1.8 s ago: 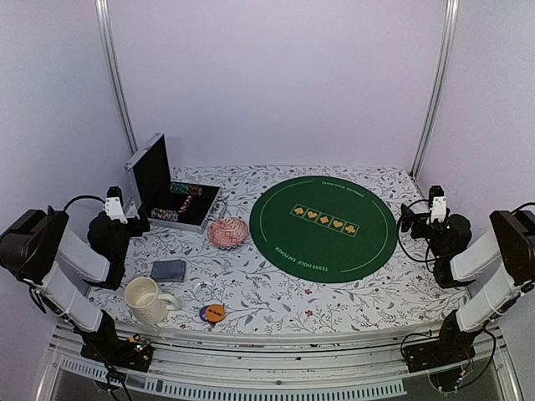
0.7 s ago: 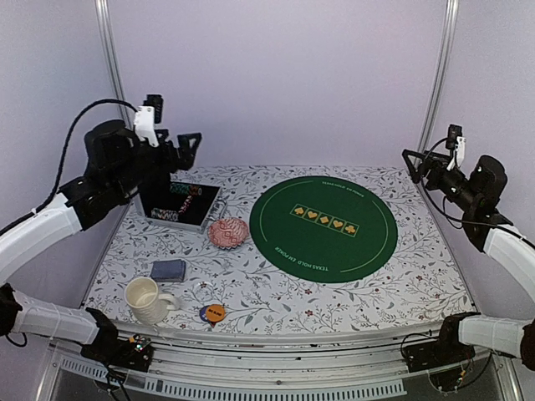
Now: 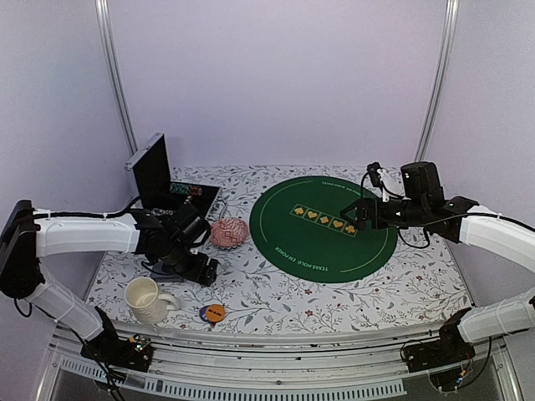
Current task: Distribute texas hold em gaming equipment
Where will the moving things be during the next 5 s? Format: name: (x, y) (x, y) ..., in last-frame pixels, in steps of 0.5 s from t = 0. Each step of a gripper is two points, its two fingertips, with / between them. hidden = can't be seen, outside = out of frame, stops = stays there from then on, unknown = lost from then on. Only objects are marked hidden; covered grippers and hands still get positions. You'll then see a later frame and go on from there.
clear round dealer button: (203, 291) (203, 291) (203, 291) hidden hidden (244, 263) (264, 252) (269, 248) (334, 224) (378, 224) (378, 238)
robot's left gripper: (186, 271)/(216, 280) (190, 284)/(215, 291) (195, 287)/(221, 296) (197, 286)/(225, 298) (202, 291)/(220, 301) (213, 279)/(228, 290) (255, 246)/(268, 265) (253, 241)/(266, 260) (231, 226)/(257, 250) (215, 235)/(240, 256) (212, 246)/(237, 265)
robot's right gripper: (341, 214)/(364, 212) (339, 220)/(363, 219) (336, 228)/(361, 227) (333, 232)/(358, 229) (330, 237)/(356, 234) (327, 231)/(351, 231) (272, 235)/(283, 237) (265, 240)/(267, 241) (347, 198)/(348, 199) (380, 228)/(382, 229) (384, 226)/(397, 237)

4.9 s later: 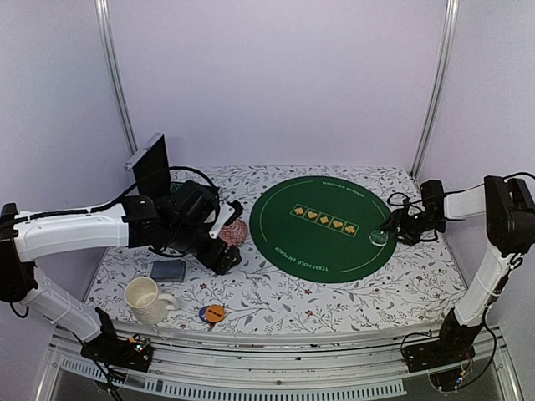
orange big blind button: (215, 313) hidden hidden (215, 313) (213, 314) (212, 315) (214, 313) (215, 311) (222, 307) (243, 290) (270, 277)
robot's left gripper: (214, 241)/(239, 260) (201, 284)/(229, 303) (191, 300)/(219, 314) (191, 300)/(206, 305) (194, 312)/(207, 318) (195, 319)/(207, 324) (201, 317)/(213, 322) (203, 315)/(215, 320) (204, 310)/(219, 318) (199, 291)/(225, 307) (198, 299)/(217, 312)
robot's right gripper: (382, 227)/(394, 237) (365, 218)/(386, 225) (303, 248)/(317, 250) (235, 297)/(244, 301) (220, 305)/(228, 310) (213, 312)/(221, 317) (214, 313)/(223, 318) (218, 313)/(219, 314) (225, 312)/(226, 312) (250, 289)/(250, 290) (273, 281)/(274, 281)

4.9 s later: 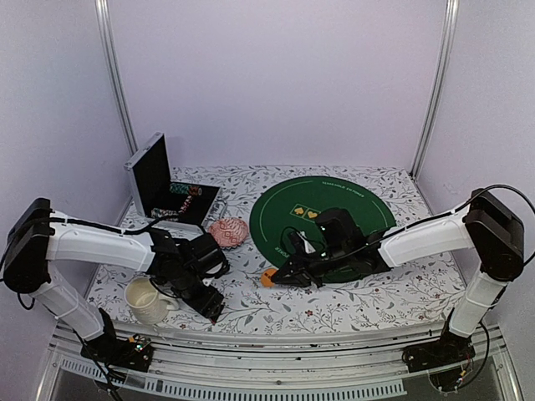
orange big blind button: (270, 277) (272, 278) (275, 278) (280, 274) (286, 271) (287, 272) (287, 273) (297, 264) (317, 245) (343, 229) (348, 226)
robot's left gripper: (198, 299)/(217, 312) (204, 299)/(219, 309) (207, 299)/(219, 307) (212, 289)/(223, 296) (208, 294)/(228, 308) (210, 299)/(227, 312) (212, 301)/(225, 312) (215, 295)/(227, 305) (245, 251)/(257, 261) (276, 199)/(288, 206) (266, 212)/(277, 219)
robot's right gripper: (273, 281)/(273, 281) (276, 282)/(276, 283) (278, 281)/(278, 281) (285, 275)/(286, 275) (289, 275)/(290, 275) (290, 276)/(291, 277) (290, 276)/(291, 277) (290, 276)/(291, 276) (321, 247)/(321, 247) (347, 232)/(347, 232) (349, 231)/(349, 231)

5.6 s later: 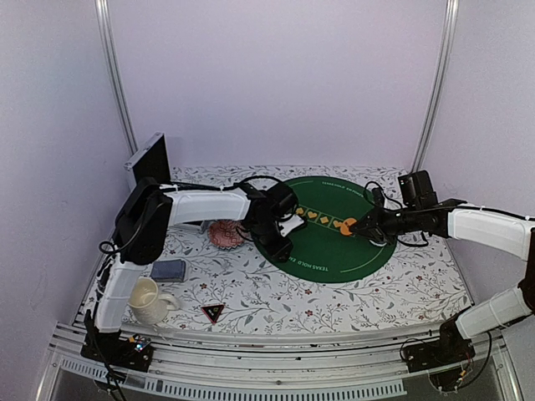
orange big blind button: (349, 226) (351, 227) (351, 228) (327, 209) (302, 218) (299, 217) (277, 187) (273, 201) stops
red patterned bowl: (228, 233) (228, 233) (228, 233) (228, 233) (228, 233) (228, 233) (228, 233) (228, 233) (221, 234) (214, 234) (207, 235)
robot's left gripper: (275, 250)/(284, 259) (280, 247)/(292, 261) (284, 245)/(295, 258) (285, 206)/(293, 214) (294, 208)/(291, 215) (298, 221)/(298, 221) (277, 189)/(278, 189) (273, 204)/(273, 204) (265, 207)/(273, 206) (255, 189)/(271, 193) (273, 221)/(273, 221)
robot's right gripper: (351, 229)/(351, 230) (352, 230)/(353, 231) (353, 231)/(353, 231) (333, 214)/(334, 215) (307, 224)/(308, 223) (304, 224)/(305, 223) (328, 199)/(352, 195) (331, 203)/(356, 202) stops

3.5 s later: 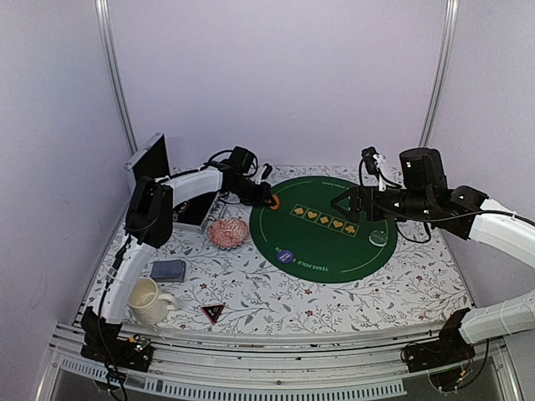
red patterned bowl: (228, 233) (221, 234) (214, 234) (207, 235) (200, 235) (192, 236) (185, 236) (178, 237) (171, 237) (164, 238) (157, 238)
robot's left gripper: (273, 204)/(273, 204) (265, 207)/(273, 206) (255, 189)/(271, 193) (273, 221)/(273, 221) (255, 227)/(255, 227) (237, 235)/(237, 235) (214, 246)/(214, 246) (201, 241)/(201, 241) (181, 236)/(181, 236) (194, 221)/(194, 221) (185, 250)/(185, 250)

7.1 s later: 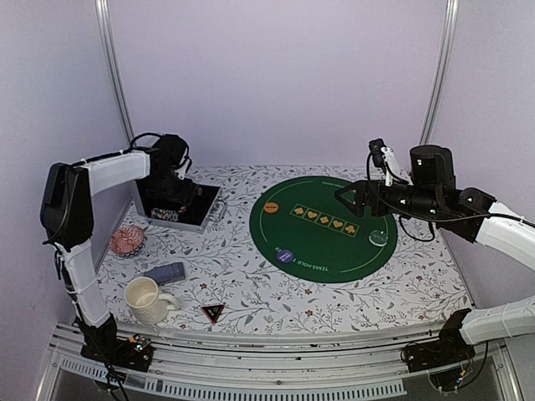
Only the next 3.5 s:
robot's left gripper: (171, 196)/(191, 200) (166, 211)/(180, 214) (166, 213)/(179, 216) (167, 211)/(179, 215) (163, 209)/(177, 214) (166, 211)/(179, 214) (171, 210)/(184, 214) (168, 214)/(180, 217)

